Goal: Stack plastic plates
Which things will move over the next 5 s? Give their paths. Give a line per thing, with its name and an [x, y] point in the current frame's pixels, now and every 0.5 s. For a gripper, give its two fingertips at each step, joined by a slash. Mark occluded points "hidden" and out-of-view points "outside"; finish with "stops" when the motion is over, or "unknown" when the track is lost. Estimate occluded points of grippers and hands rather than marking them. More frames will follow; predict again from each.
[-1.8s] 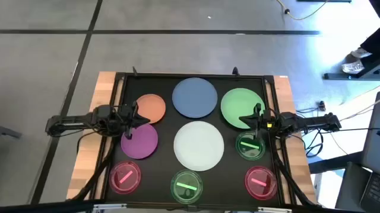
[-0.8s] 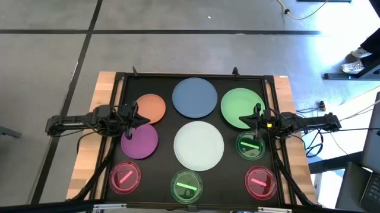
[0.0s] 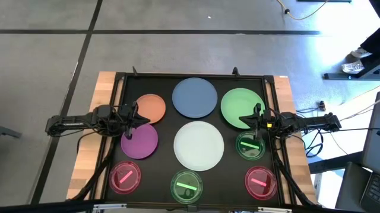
blue plate: [195, 98] [195, 98] [195, 98] [195, 98] [195, 98] [195, 98] [195, 98] [194, 96] [193, 108] [194, 123] [198, 145]
left gripper: [150, 121]/[150, 121] [148, 111]/[148, 112] [147, 103]/[147, 104] [150, 103]/[150, 104] [155, 106]/[155, 107] stops
right gripper: [239, 118]/[239, 118] [241, 115]/[241, 115] [241, 112]/[241, 113] [235, 109]/[235, 110] [218, 106]/[218, 108] [209, 108]/[209, 117] [205, 111]/[207, 120] [202, 113]/[204, 115] [205, 125]/[206, 127] [209, 139]/[209, 141] [214, 160]/[215, 162]

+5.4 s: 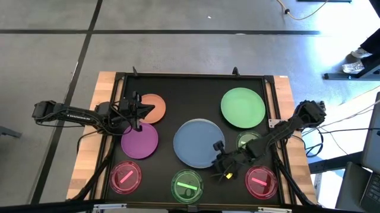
light green plate: [243, 108] [243, 108] [243, 108] [243, 107] [239, 105] [226, 104] [201, 136] [201, 141] stops
left gripper: [156, 105]/[156, 106] [156, 106]/[156, 107] [156, 107]/[156, 108] [157, 106]/[157, 108] [157, 106]/[157, 108] [157, 106]/[157, 107] [157, 106]/[157, 107] [159, 111]/[159, 112] [169, 129]/[169, 131] [178, 149]/[177, 152] [174, 159]/[173, 164]
right gripper: [212, 162]/[213, 164] [218, 154]/[218, 162] [226, 138]/[225, 150] [232, 120]/[232, 128] [230, 119]/[230, 121] [225, 120]/[226, 122] [214, 154]/[215, 156] [210, 159]/[211, 160] [213, 159]/[214, 170] [223, 164]/[220, 176] [223, 168]/[219, 177]

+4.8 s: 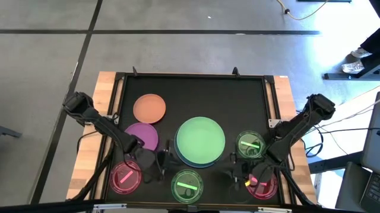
purple plate: [140, 140] [140, 140] [140, 140] [140, 140] [140, 140] [140, 140] [143, 136] [162, 137] [180, 138] [196, 139] [199, 141]
left gripper: [179, 162]/[177, 165] [167, 155]/[168, 162] [154, 148]/[159, 158] [151, 145]/[158, 156] [149, 144]/[157, 155] [151, 146]/[154, 150] [151, 146]/[153, 147] [163, 151]/[165, 153] [177, 154]/[179, 156] [192, 154]/[194, 156] [195, 155]/[196, 158]

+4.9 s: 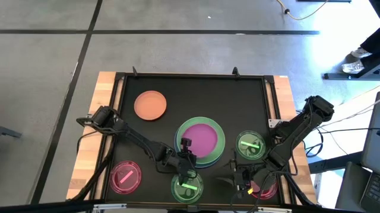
orange plate: [150, 105] [150, 105] [150, 105] [150, 105] [150, 105] [150, 105] [149, 104] [173, 113] [194, 130] [198, 138] [198, 140]
left gripper: [195, 156]/[197, 157] [192, 153]/[196, 161] [179, 145]/[183, 156] [168, 129]/[173, 143] [161, 112]/[166, 124] [158, 108]/[162, 117] [157, 109]/[159, 111] [173, 125]/[174, 126] [187, 145]/[189, 146] [190, 150]/[192, 152] [186, 153]/[188, 160]

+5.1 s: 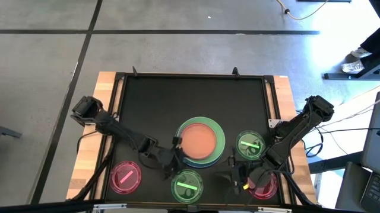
translucent green plate: [250, 146] [250, 145] [250, 144] [249, 142] [246, 138] [243, 135] [236, 133] [218, 139] [202, 140] [198, 141] [198, 140]
left gripper: [185, 154]/[187, 162] [183, 160]/[185, 168] [182, 167]/[182, 174] [181, 170]/[180, 178] stops
right gripper: [220, 163]/[214, 173] [230, 158]/[224, 167] [239, 153]/[233, 162] [244, 149]/[239, 157] [243, 148]/[239, 153] [241, 147]/[239, 149] [235, 147]/[234, 148] [221, 153]/[220, 154] [206, 153]/[205, 155] [203, 155]/[201, 158] [225, 167]/[220, 173]

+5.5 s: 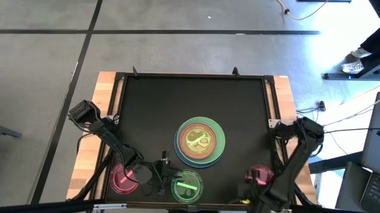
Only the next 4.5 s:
translucent pink plate: [261, 182] [261, 182] [260, 180] [256, 173] [248, 161] [240, 153] [231, 144] [221, 139] [209, 141] [199, 141]
right gripper: [246, 180]/[239, 187] [247, 183]/[239, 191] [246, 182]/[242, 187] [246, 180]/[244, 182] [244, 175]/[242, 177] [239, 167]/[238, 168] [235, 159]/[233, 160] [227, 154]/[225, 155] [213, 155]/[211, 157] [202, 156]/[201, 157]

